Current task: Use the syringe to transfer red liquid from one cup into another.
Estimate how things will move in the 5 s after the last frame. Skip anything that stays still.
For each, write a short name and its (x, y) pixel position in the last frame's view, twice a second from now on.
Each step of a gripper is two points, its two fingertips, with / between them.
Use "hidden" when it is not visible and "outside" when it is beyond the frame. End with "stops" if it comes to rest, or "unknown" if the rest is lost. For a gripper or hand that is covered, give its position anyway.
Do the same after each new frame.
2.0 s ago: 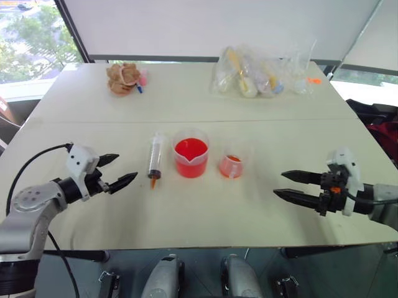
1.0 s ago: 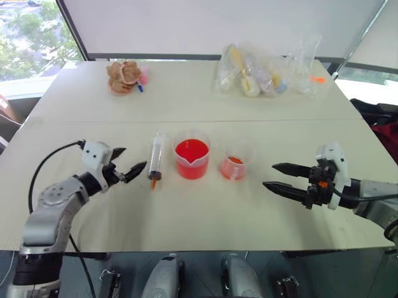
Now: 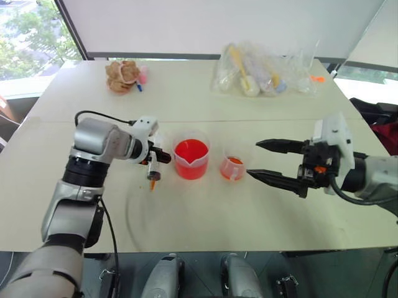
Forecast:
clear syringe with orange tip: (156, 157) (152, 157) (167, 67) (201, 86) (206, 113) (204, 120) (205, 121) (206, 120) (202, 116) (195, 112) (202, 84)
left gripper: (153, 155)/(171, 159) (155, 151)/(165, 153) (160, 61)/(180, 65) (194, 79)/(214, 89) (201, 106)/(217, 117) (200, 114)/(215, 124) (202, 116)/(217, 125) (202, 117)/(216, 125) (197, 114)/(212, 122) (188, 110)/(205, 115) (192, 86)/(212, 91)
right gripper: (256, 143)/(246, 171) (257, 147)/(247, 173) (282, 84)/(261, 109) (252, 39)/(227, 69) (234, 54)/(215, 76) (219, 78)/(215, 88) (217, 83)/(216, 90) (219, 80)/(217, 88) (231, 79)/(223, 91) (250, 80)/(232, 101) (276, 76)/(256, 92)

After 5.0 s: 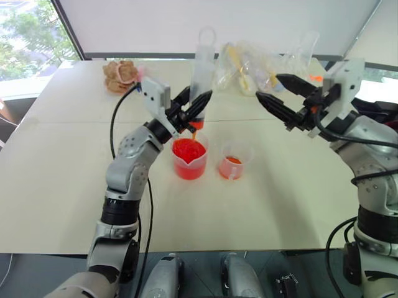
clear syringe with orange tip: (202, 84) (241, 76) (258, 97) (266, 99) (263, 103) (260, 109) (257, 107) (254, 110) (255, 106) (232, 65) (167, 78)
left gripper: (192, 86)/(212, 91) (229, 76)/(253, 83) (250, 95)/(270, 104) (257, 98)/(277, 106) (256, 99)/(275, 109) (255, 104)/(273, 114) (252, 103)/(269, 112) (250, 104)/(267, 113) (250, 100)/(267, 111) (224, 62)/(245, 66) (163, 74)/(179, 74)
right gripper: (276, 76)/(256, 92) (304, 55)/(279, 75) (314, 30)/(287, 55) (333, 40)/(304, 68) (319, 34)/(291, 63) (304, 41)/(282, 65) (281, 55)/(278, 63) (274, 65)/(271, 72) (276, 74)/(256, 95) (296, 87)/(278, 104) (280, 111)/(270, 128)

